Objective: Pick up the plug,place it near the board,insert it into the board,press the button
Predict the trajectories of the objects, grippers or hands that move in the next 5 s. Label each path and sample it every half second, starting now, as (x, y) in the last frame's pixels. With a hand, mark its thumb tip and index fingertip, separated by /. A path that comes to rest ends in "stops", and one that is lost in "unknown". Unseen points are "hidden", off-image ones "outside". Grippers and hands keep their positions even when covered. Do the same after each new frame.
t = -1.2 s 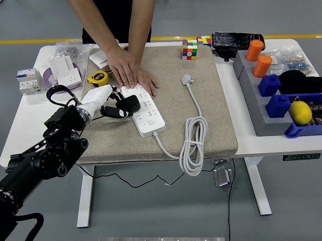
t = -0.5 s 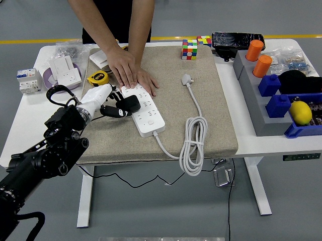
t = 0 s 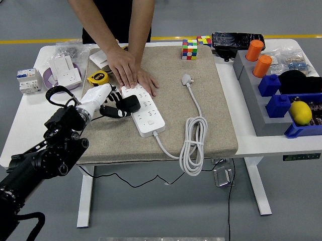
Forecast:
black power adapter plug: (128, 105) (129, 105) (129, 105) (130, 104) (132, 104) (130, 106) (129, 106) (129, 106) (129, 105) (128, 105) (122, 98)
black and white robot hand: (130, 114)/(122, 100) (130, 115)/(122, 101) (131, 114)/(123, 100) (132, 111)/(123, 98) (133, 112)/(125, 98) (136, 117)/(128, 98) (138, 115)/(131, 95) (136, 113)/(131, 101) (134, 111)/(130, 99) (134, 111)/(129, 99) (127, 105)/(122, 91)

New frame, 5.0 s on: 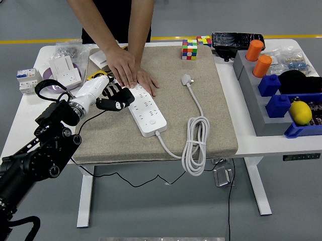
black power adapter plug: (122, 98) (105, 103) (103, 112) (103, 116) (103, 120) stops
black and white robot hand: (127, 105)/(122, 91) (110, 110)/(104, 95) (108, 119)/(102, 104) (109, 123)/(103, 108) (111, 116)/(103, 101) (82, 67)/(79, 64) (17, 37)/(39, 41) (7, 49)/(22, 48) (3, 56)/(17, 55) (4, 56)/(25, 58) (0, 55)/(26, 55)
human hand on the left: (134, 73)/(135, 85) (128, 51)/(130, 67) (88, 16)/(89, 23) (80, 12)/(80, 16) (79, 11)/(78, 15) (75, 19)/(74, 24) (74, 36)/(74, 40) outside outside (88, 11)/(87, 14) (78, 18)/(77, 21)
human hand on the right: (120, 92)/(154, 96) (120, 92)/(154, 96) (120, 93)/(154, 96) (120, 93)/(154, 96) (118, 91)/(154, 97) (129, 63)/(153, 76) (140, 44)/(145, 50) (119, 85)/(123, 98) (106, 109)/(110, 127) (116, 95)/(129, 109) (131, 74)/(157, 80)

